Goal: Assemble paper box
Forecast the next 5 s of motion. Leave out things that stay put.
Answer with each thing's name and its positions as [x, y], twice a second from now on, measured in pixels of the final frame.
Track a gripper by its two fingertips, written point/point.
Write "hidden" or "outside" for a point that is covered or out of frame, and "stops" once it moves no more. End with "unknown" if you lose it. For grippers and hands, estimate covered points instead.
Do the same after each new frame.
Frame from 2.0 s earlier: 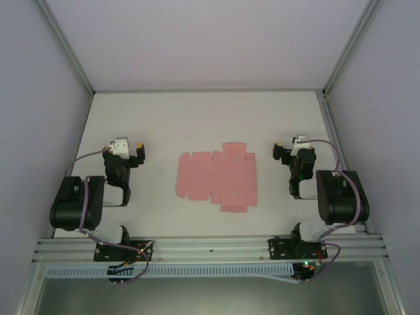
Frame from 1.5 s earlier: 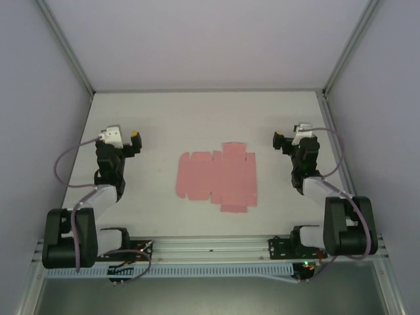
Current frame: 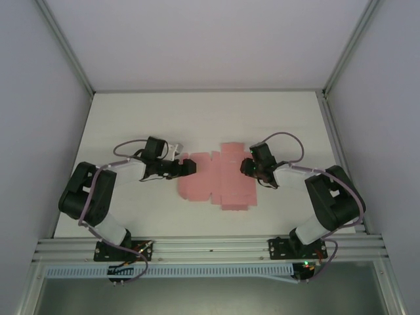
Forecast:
pink paper box: [219, 177] [218, 172] [217, 156] [215, 139] [214, 121] [211, 145] [209, 168] [207, 170] [206, 167] [204, 163] [204, 163]
robot's left gripper: [186, 172]/[198, 169] [193, 165]/[193, 165] [187, 135]/[188, 136] [180, 137]/[180, 137] [173, 129]/[178, 135] [137, 137]/[161, 133] [155, 131]/[178, 129] [169, 134]/[190, 135] [179, 137]/[200, 140] [156, 144]/[174, 142] [172, 140]/[180, 140]
robot's right gripper: [243, 166]/[250, 168] [243, 165]/[250, 168] [267, 134]/[284, 137] [256, 136]/[261, 133] [257, 140]/[257, 140] [238, 161]/[238, 161] [232, 154]/[232, 154] [231, 151]/[231, 151] [233, 154]/[233, 154] [234, 148]/[234, 148] [234, 149]/[234, 149]

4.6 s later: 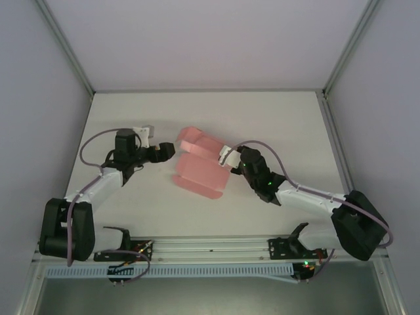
pink paper box: [204, 163] [204, 162] [204, 162] [205, 164] [207, 167] [209, 170] [212, 172] [215, 174] [216, 175] stops
robot's left gripper: [159, 146]/[174, 145] [174, 140]/[181, 140] [182, 143]/[182, 143] [200, 148]/[200, 148] [186, 151]/[192, 154] [147, 141]/[167, 140] [168, 143]/[183, 143] [185, 153]/[195, 156] [179, 155]/[189, 158] [190, 156]/[200, 162] [190, 160]/[200, 166]

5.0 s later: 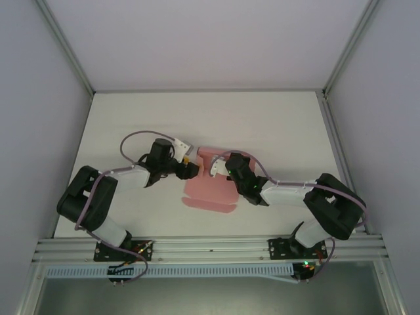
pink paper box: [217, 177] [215, 177] [214, 176] [209, 174] [203, 170] [199, 166] [199, 165] [199, 164] [199, 163] [198, 164] [196, 164]
robot's left gripper: [190, 160]/[200, 166] [193, 158]/[203, 165] [196, 154]/[201, 157] [194, 150]/[194, 150] [187, 150]/[188, 150] [181, 141]/[181, 141] [182, 142]/[183, 142] [181, 142]/[181, 142] [179, 141]/[179, 141] stops
robot's right gripper: [231, 155]/[231, 155] [231, 155]/[231, 155] [230, 155]/[230, 155] [227, 154]/[227, 154] [227, 157]/[231, 149] [232, 134]/[258, 120] [216, 145]/[238, 129] [228, 143]/[252, 131] [238, 160]/[262, 153] [220, 151]/[243, 140] [223, 150]/[246, 139]

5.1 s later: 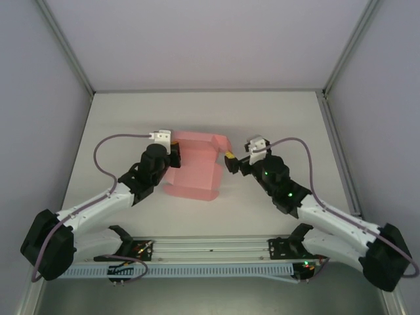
pink paper box: [196, 164] [193, 162] [193, 164] [193, 165] [198, 158] [201, 154] [199, 154] [197, 154] [197, 155] [200, 154] [204, 149]
robot's right gripper: [228, 151]/[251, 140] [257, 145]/[281, 141] [226, 149]/[239, 139] [209, 154]/[218, 144] [216, 133]/[217, 133] [221, 131]/[221, 131] [218, 134]/[225, 131] [210, 142]/[230, 127] [208, 135]/[223, 124] [210, 132]/[218, 127] [219, 121]/[220, 120]

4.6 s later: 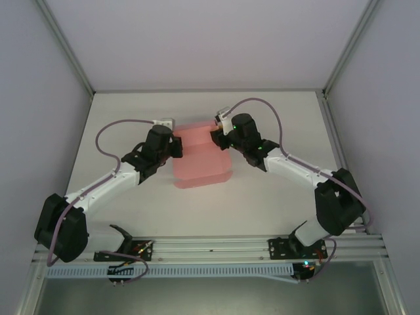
pink paper box: [200, 154] [205, 148] [208, 145] [205, 147] [200, 156] [195, 162] [200, 166] [208, 168] [213, 169] [215, 169] [210, 161]
robot's left gripper: [178, 138]/[178, 138] [179, 135]/[180, 135] [184, 134]/[185, 134] [182, 136]/[182, 135] [180, 137]/[180, 137] [191, 138]/[192, 138] [213, 149]/[213, 150] [219, 147]/[220, 161] [220, 133]/[224, 156] [161, 104]/[188, 113] [132, 144]/[156, 138]
robot's right gripper: [213, 130]/[217, 127] [221, 121]/[222, 120] [224, 117]/[226, 117] [219, 121]/[225, 119] [205, 137]/[227, 123] [241, 133]/[266, 130] [259, 149]/[284, 150] [261, 151]/[286, 152] [260, 152]/[285, 152] [224, 153]/[238, 142] [212, 161]/[217, 156]

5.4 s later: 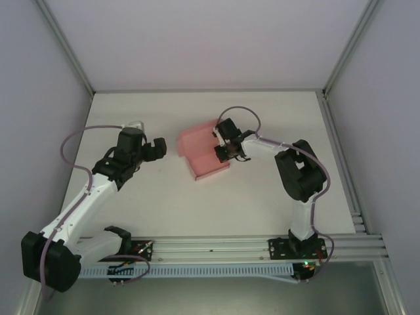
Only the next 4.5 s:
pink paper box: [205, 150] [211, 152] [211, 152] [210, 152] [211, 146] [213, 137] [213, 137] [216, 146] [218, 161] [216, 161]
robot's left gripper: [136, 145]/[159, 140] [148, 141]/[171, 139] [167, 131]/[187, 136] [182, 132]/[190, 135] [192, 136]/[192, 136] [197, 119]/[197, 119] [198, 120]/[198, 120] [200, 136]/[200, 136] [190, 148]/[204, 150] [180, 148]/[201, 151]
robot's right gripper: [220, 154]/[221, 153] [224, 162]/[233, 162] [220, 137]/[242, 130] [225, 138]/[230, 133] [229, 136]/[230, 136] [231, 127]/[231, 127] [230, 126]/[230, 126] [231, 139]/[231, 139] [233, 149]/[236, 149] [232, 154]/[239, 153]

